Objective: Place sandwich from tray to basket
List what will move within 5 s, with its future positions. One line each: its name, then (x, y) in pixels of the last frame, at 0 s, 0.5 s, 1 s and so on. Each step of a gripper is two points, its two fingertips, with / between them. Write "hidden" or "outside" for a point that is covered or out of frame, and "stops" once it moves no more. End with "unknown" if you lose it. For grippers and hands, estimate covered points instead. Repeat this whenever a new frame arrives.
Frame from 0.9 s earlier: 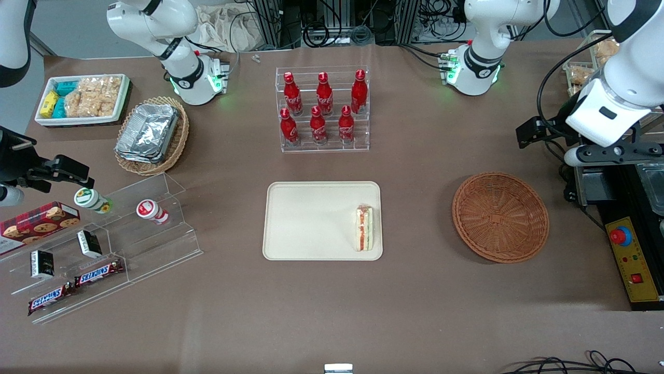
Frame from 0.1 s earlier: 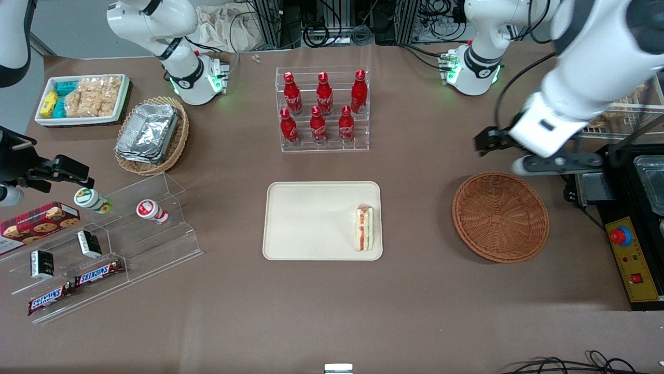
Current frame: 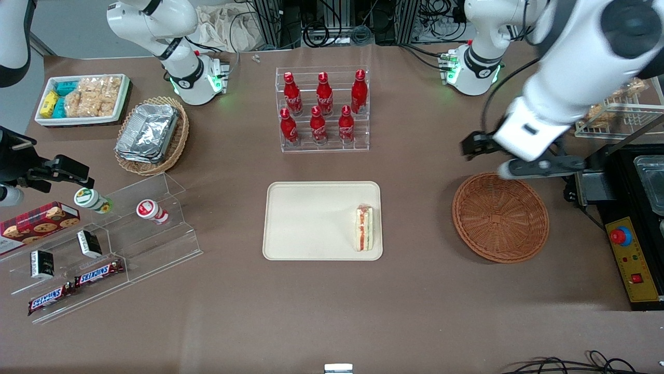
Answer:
triangular sandwich: (364, 229) (364, 229) (364, 229) (364, 229) (364, 229) (368, 229) (403, 225) (479, 208) (499, 215) stops
gripper: (468, 163)/(508, 160) (385, 180)/(421, 174) (356, 203)/(388, 199) (352, 220)/(380, 217) (347, 218)/(374, 216) (356, 220)/(368, 218) (389, 210)/(395, 208) (488, 206)/(491, 201) (498, 211)/(500, 207) (499, 213)/(503, 205) (502, 217)/(515, 193)

